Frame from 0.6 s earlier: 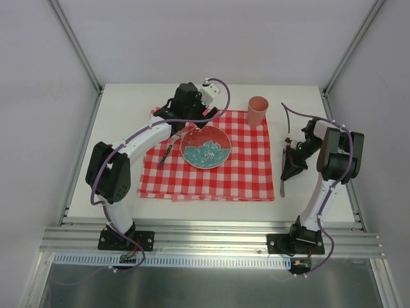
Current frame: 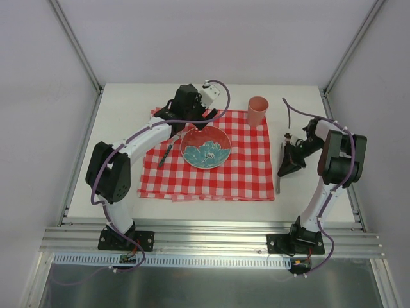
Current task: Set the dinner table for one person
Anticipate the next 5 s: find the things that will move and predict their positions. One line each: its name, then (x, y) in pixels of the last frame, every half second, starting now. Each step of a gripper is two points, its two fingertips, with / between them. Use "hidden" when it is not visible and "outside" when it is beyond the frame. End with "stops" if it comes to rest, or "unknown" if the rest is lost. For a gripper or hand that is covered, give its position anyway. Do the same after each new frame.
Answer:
silver table knife: (280, 168) (262, 168) (250, 167) stops
robot's left gripper: (189, 102)/(205, 118) (190, 102)/(205, 118) (188, 103)/(204, 119) (165, 100)/(186, 110) (152, 145)/(173, 151) (149, 160)/(170, 163) (143, 155)/(165, 157) (149, 156)/(168, 157) (158, 150)/(169, 151) (161, 154)/(168, 155) (160, 161)/(162, 161)
robot's right gripper: (279, 174)/(280, 175) (265, 170)/(265, 170) (259, 170)/(261, 170) (258, 154)/(270, 149) (249, 129)/(268, 128) (243, 150)/(263, 147) (242, 152)/(261, 148) (239, 157)/(257, 153) (240, 156)/(259, 152) (243, 156)/(262, 152) (243, 159)/(262, 155)

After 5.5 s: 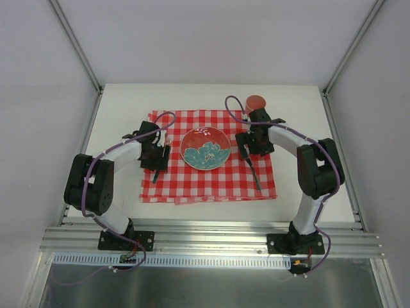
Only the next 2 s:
robot's left gripper: (153, 169)/(166, 171) (151, 118)/(172, 125) (140, 82)/(164, 95) (132, 80)/(158, 92) (132, 80)/(157, 93)
robot's right gripper: (242, 159)/(260, 155) (247, 124)/(268, 118) (261, 103)/(287, 97) (273, 102)/(301, 97) (278, 108)/(307, 103)

